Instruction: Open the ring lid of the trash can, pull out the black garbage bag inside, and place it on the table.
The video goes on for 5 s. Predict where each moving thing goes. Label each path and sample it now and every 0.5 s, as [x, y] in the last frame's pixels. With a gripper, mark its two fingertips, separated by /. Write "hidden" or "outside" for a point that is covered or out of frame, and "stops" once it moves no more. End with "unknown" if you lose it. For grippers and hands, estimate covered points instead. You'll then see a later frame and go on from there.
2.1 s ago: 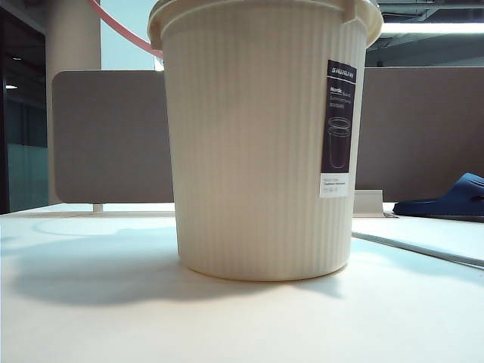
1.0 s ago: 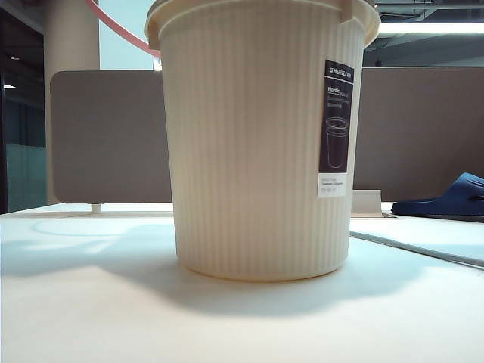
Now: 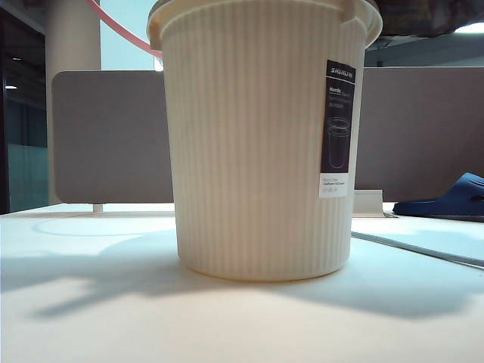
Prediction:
black garbage bag: [416, 11] [424, 13] [431, 15] [434, 18] [448, 27] [442, 37] [440, 51] [428, 68] [434, 91] [425, 127] [427, 129]

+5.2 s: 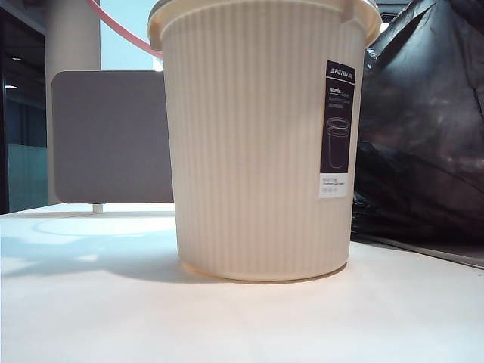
robot's left gripper: outside outside outside outside outside outside outside outside outside outside [8, 13]/[12, 5]
robot's right gripper: outside/[438, 1] outside outside outside outside outside outside outside outside outside outside

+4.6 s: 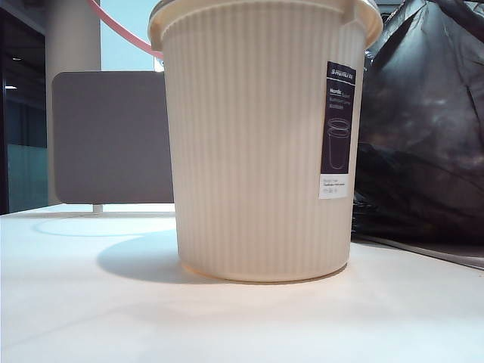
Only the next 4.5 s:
robot's left gripper: outside [10, 26]/[15, 19] [19, 69]/[25, 63] [25, 119]/[31, 115] [25, 143]/[30, 140] [16, 179]/[23, 176] [16, 179]/[23, 177] outside outside outside

